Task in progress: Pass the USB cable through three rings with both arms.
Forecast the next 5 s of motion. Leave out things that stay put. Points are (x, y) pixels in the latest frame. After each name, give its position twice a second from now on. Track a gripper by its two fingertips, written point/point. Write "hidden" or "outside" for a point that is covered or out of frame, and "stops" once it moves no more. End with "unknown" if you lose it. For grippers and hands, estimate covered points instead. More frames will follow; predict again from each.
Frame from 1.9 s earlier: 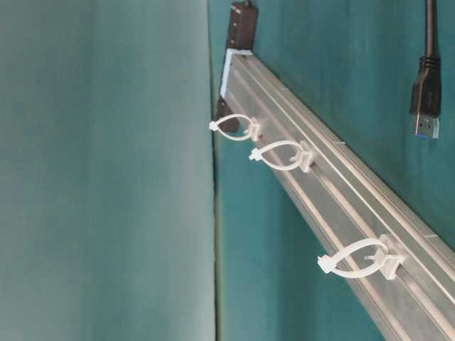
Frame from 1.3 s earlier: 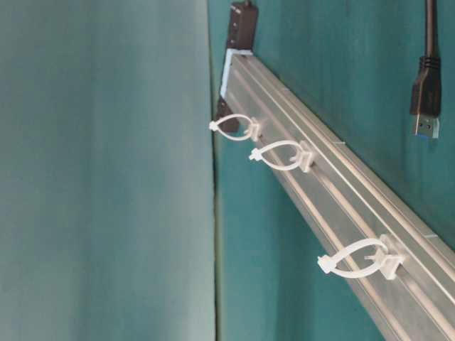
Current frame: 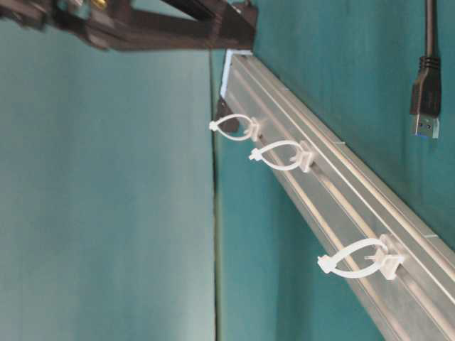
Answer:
black USB cable: (428, 75) (428, 75) (428, 75) (428, 75) (428, 75) (426, 72) (423, 67) (306, 64) (125, 62) (126, 57) (127, 52)
right gripper: (253, 37)/(274, 0) (283, 46)/(326, 16) (340, 52)/(402, 18) (385, 52)/(447, 17) (402, 49)/(454, 19) (412, 41)/(450, 20) (421, 30)/(441, 20) (311, 26)/(321, 20) (134, 26)/(139, 20) (131, 31)/(135, 25) (128, 36)/(131, 30)

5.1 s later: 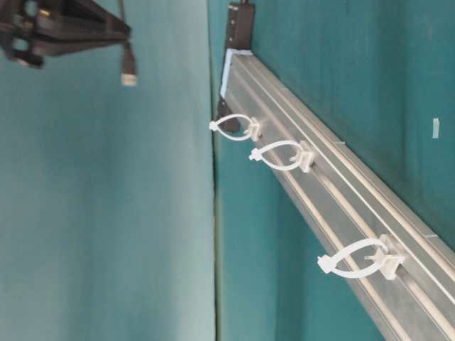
black USB cable: (127, 51) (158, 60) (183, 69) (202, 80) (209, 86) (214, 93) (217, 99) (220, 105) stops
right gripper: (128, 37)/(131, 31) (162, 64)/(165, 57) (189, 80)/(192, 73) (208, 90)/(211, 83) (216, 98)/(219, 91) (222, 105)/(224, 98) (226, 111)/(228, 104) (228, 117)/(231, 110) stops
left gripper: outside outside outside outside outside outside outside (50, 307)/(59, 315) (119, 240)/(126, 253) (199, 163)/(195, 187) (244, 133)/(237, 157)

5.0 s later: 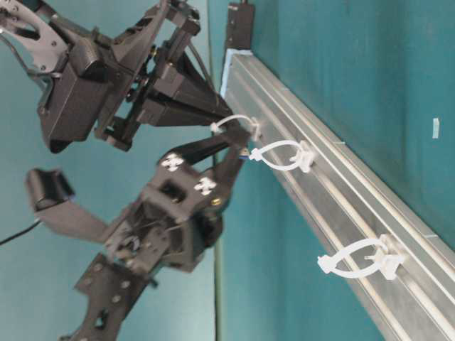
black USB cable: (220, 107) (221, 107) (224, 108) (225, 108) (226, 109) (227, 113) (224, 123) stops
right gripper: (227, 119)/(232, 112) (228, 120)/(232, 113) (230, 121)/(235, 114) (231, 121)/(235, 114) (216, 134)/(237, 112) (206, 133)/(240, 98) (194, 136)/(233, 103) (193, 153)/(240, 129) (211, 153)/(243, 129) (228, 148)/(238, 139) (230, 146)/(236, 140)
left gripper: (246, 132)/(239, 156) (259, 121)/(248, 146) (260, 128)/(252, 144) (261, 131)/(254, 143) (263, 132)/(256, 145) (263, 136)/(256, 150) (252, 149)/(247, 163) (241, 150)/(236, 164) (242, 152)/(237, 167) (244, 155)/(239, 169) (244, 162)/(246, 176)

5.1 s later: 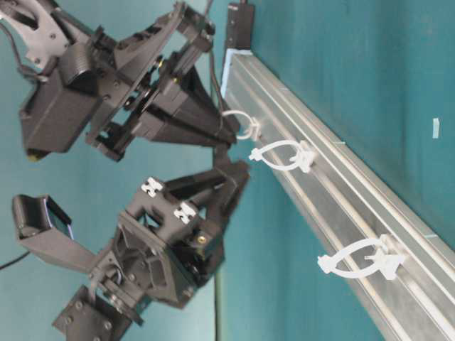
black USB cable: (223, 124) (233, 115) (248, 116) (257, 120) (263, 131) (266, 137) (267, 139) stops
right gripper: (230, 146)/(236, 140) (242, 129)/(248, 123) (259, 124)/(266, 117) (268, 127)/(275, 120) (276, 140)/(283, 133) (280, 147)/(288, 141) (280, 149)/(289, 144) stops
left gripper: (244, 163)/(247, 177) (214, 208)/(218, 233) (143, 304)/(162, 314) outside outside (146, 314)/(171, 322) (186, 267)/(205, 283) (251, 190)/(260, 219) (276, 171)/(280, 201) (291, 166)/(292, 194) (300, 165)/(299, 190)

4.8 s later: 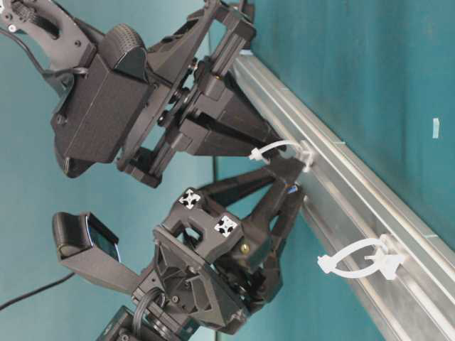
black USB cable: (266, 140) (267, 143) (269, 146) (269, 150) (266, 157) (264, 163) (263, 166) (263, 169) (264, 170) (265, 170) (275, 170)
right gripper: (278, 151)/(287, 146) (277, 150)/(286, 145) (272, 155)/(294, 133) (259, 164)/(301, 117) (244, 169)/(287, 122) (235, 183)/(281, 135) (242, 202)/(287, 162) (261, 201)/(285, 184) (272, 195)/(282, 189) (275, 193)/(284, 187) (291, 192)/(299, 185)
left gripper: (299, 163)/(299, 190) (301, 168)/(299, 191) (301, 172)/(299, 191) (298, 179)/(296, 197) (290, 195)/(291, 210) (277, 214)/(280, 224) (268, 223)/(272, 233) (268, 225)/(272, 235) (266, 224)/(274, 240) (262, 222)/(277, 248) outside

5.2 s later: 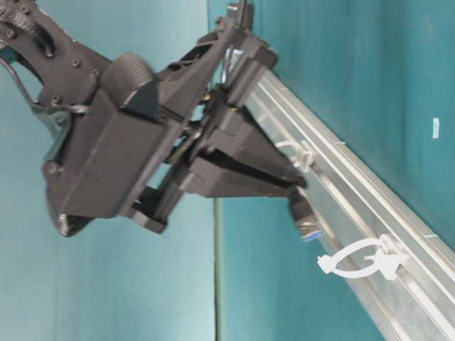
black USB cable: (279, 170) (300, 177) (307, 194) (313, 210) (315, 215) (315, 215) (315, 214) (315, 213) (316, 214) (316, 215) (314, 219)
right gripper: (297, 192)/(306, 184) (327, 204)/(338, 194) (337, 227)/(349, 218) (346, 252)/(358, 241) (351, 252)/(365, 239) (351, 252)/(365, 239) (351, 251)/(365, 239) (351, 250)/(365, 238) (352, 249)/(366, 236) (339, 251)/(366, 224) (311, 255)/(365, 197)
left gripper: outside outside outside outside outside (345, 284)/(342, 336) (386, 273)/(373, 315) (387, 273)/(381, 302) (391, 272)/(384, 301) (389, 281)/(382, 310) (385, 304)/(379, 332)

